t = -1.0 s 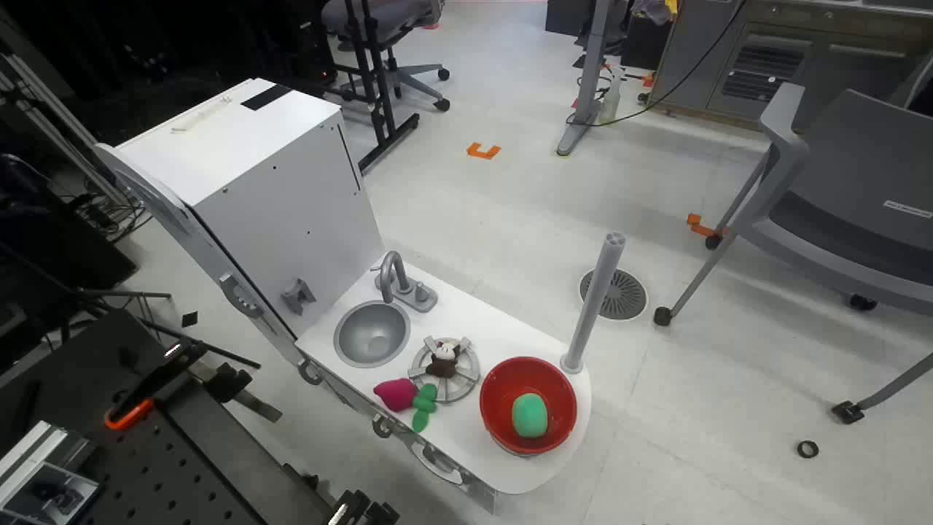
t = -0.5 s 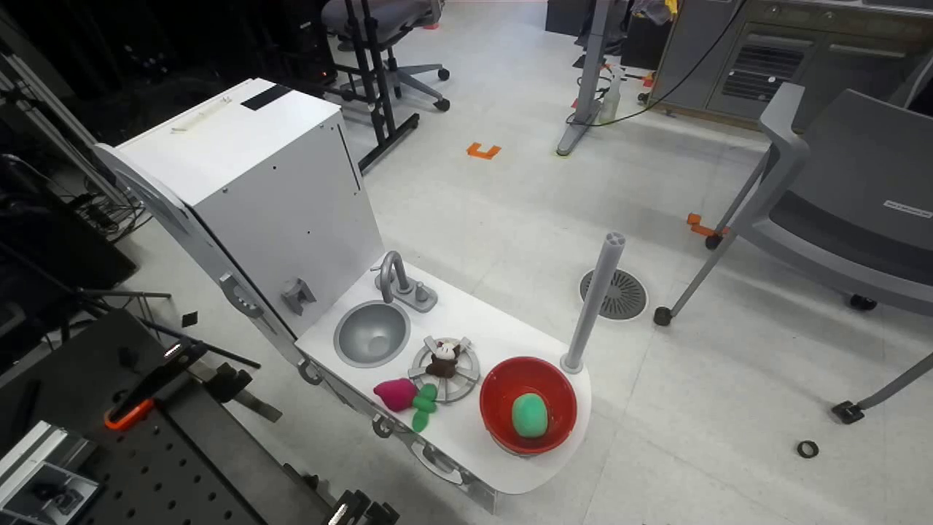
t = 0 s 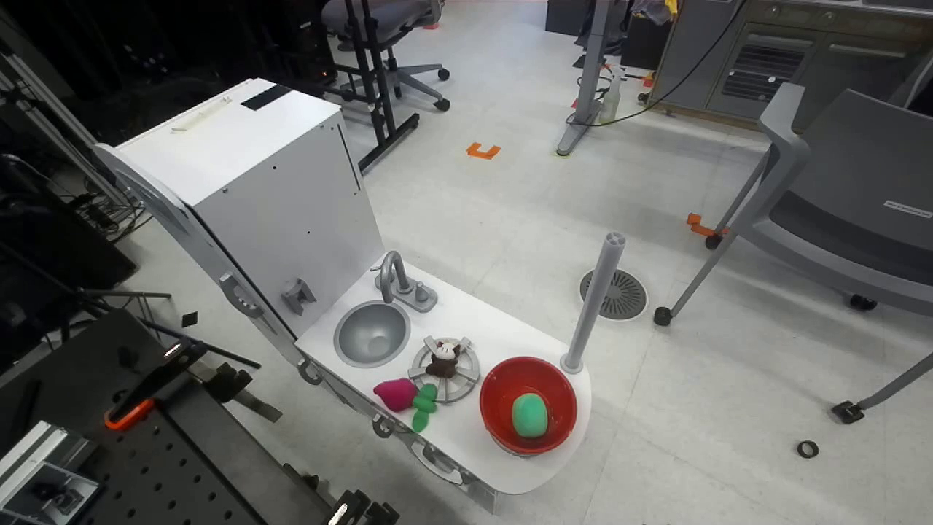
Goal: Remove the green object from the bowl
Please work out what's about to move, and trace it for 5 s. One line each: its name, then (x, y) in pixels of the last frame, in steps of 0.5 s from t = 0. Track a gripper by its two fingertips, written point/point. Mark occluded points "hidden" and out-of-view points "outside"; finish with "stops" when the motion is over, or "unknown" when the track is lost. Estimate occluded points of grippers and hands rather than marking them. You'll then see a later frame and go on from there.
green egg-shaped object: (529, 416) (529, 416) (529, 416) (529, 416) (529, 416) (529, 416) (529, 416) (525, 414) (526, 431) (543, 401) (523, 385)
gripper: outside (291, 382)/(209, 327) (458, 431)/(388, 371) (512, 439)/(465, 380) (546, 448)/(511, 394) (544, 450)/(516, 401) (540, 434)/(513, 390) (526, 428)/(512, 405) (523, 438)/(519, 431) (538, 409)/(534, 404) (524, 381)/(520, 375)

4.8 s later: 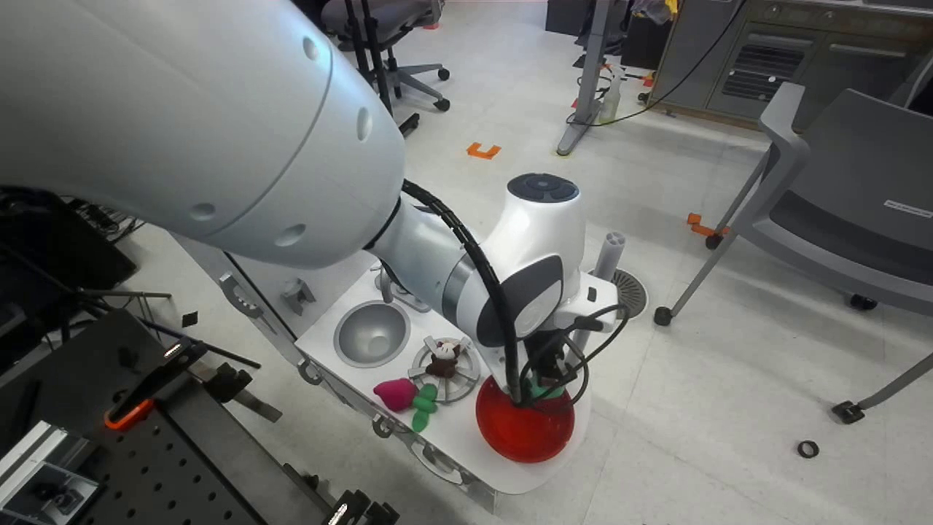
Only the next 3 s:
green egg-shaped object: (547, 382) (487, 392) (418, 429) (428, 427) (442, 429) (451, 426) (449, 411)
gripper: (543, 384)/(539, 379) (481, 392)/(477, 385) (423, 433)/(419, 426) (432, 445)/(428, 439) (449, 430)/(445, 425) (456, 430)/(439, 412) (457, 437)/(424, 404)

